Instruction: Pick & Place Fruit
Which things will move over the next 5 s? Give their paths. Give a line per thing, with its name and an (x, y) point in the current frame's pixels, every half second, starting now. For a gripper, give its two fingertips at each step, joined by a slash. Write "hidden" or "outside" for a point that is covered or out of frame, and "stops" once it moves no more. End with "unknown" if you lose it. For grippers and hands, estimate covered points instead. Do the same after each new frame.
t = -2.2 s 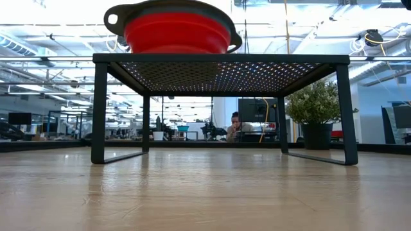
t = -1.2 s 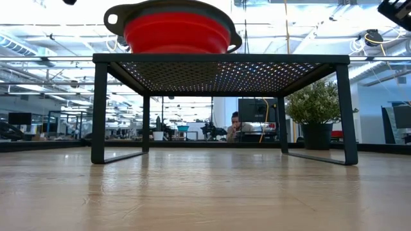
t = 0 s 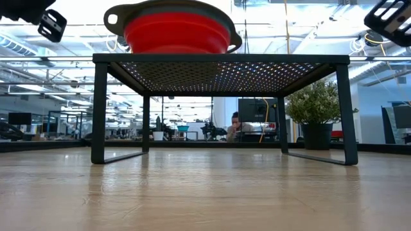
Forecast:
left gripper: (62, 31)/(60, 33) (62, 39)/(60, 41) (62, 47)/(60, 49) (63, 53)/(60, 56) (64, 51)/(61, 53) (64, 48)/(62, 51) (65, 47)/(62, 50) (65, 44)/(62, 47) (63, 44)/(61, 47) (63, 47)/(61, 50) (64, 51)/(62, 53)
right gripper: (372, 27)/(376, 30) (366, 32)/(370, 36) (359, 38)/(363, 41) (354, 43)/(358, 47) (353, 46)/(357, 49) (351, 44)/(355, 47) (350, 42)/(354, 45) (347, 49)/(351, 52) (346, 47)/(350, 50) (343, 50)/(346, 52) (339, 53)/(343, 56)

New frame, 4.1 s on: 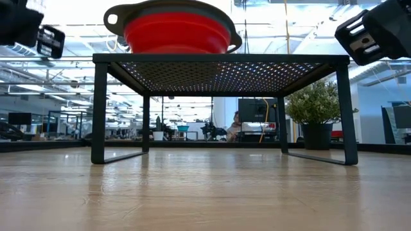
left gripper: (63, 44)/(60, 47) (64, 48)/(61, 50) (64, 52)/(62, 54) stops
right gripper: (345, 47)/(349, 49) (342, 50)/(346, 53) (338, 54)/(342, 56) (335, 58)/(338, 60) (334, 50)/(337, 52) (333, 42)/(336, 44) (332, 38)/(336, 40) outside outside outside outside

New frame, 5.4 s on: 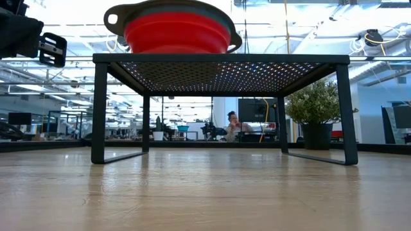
right gripper: outside outside outside outside outside outside (182, 15)/(195, 13) (181, 25)/(196, 22) (181, 30)/(196, 27) (180, 32)/(195, 29) (182, 33)/(195, 31)

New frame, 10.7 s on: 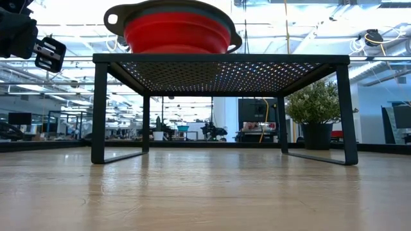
left gripper: (63, 58)/(60, 61) (63, 58)/(60, 61) (63, 58)/(60, 61) (63, 58)/(60, 61) (63, 58)/(60, 61) (63, 58)/(60, 61) (63, 58)/(60, 60) (63, 57)/(60, 60) (63, 57)/(60, 59) (63, 53)/(60, 55) (63, 41)/(60, 43)

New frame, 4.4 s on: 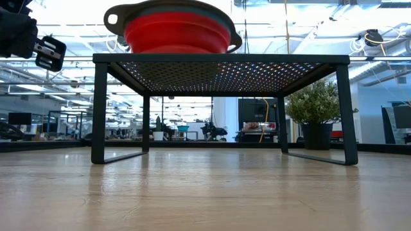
left gripper: (63, 56)/(60, 59) (63, 42)/(60, 44) (63, 39)/(60, 42) (62, 36)/(59, 39) (61, 32)/(59, 34) (63, 30)/(60, 33) (67, 34)/(63, 38) (73, 31)/(69, 35) (86, 6)/(82, 10) outside outside

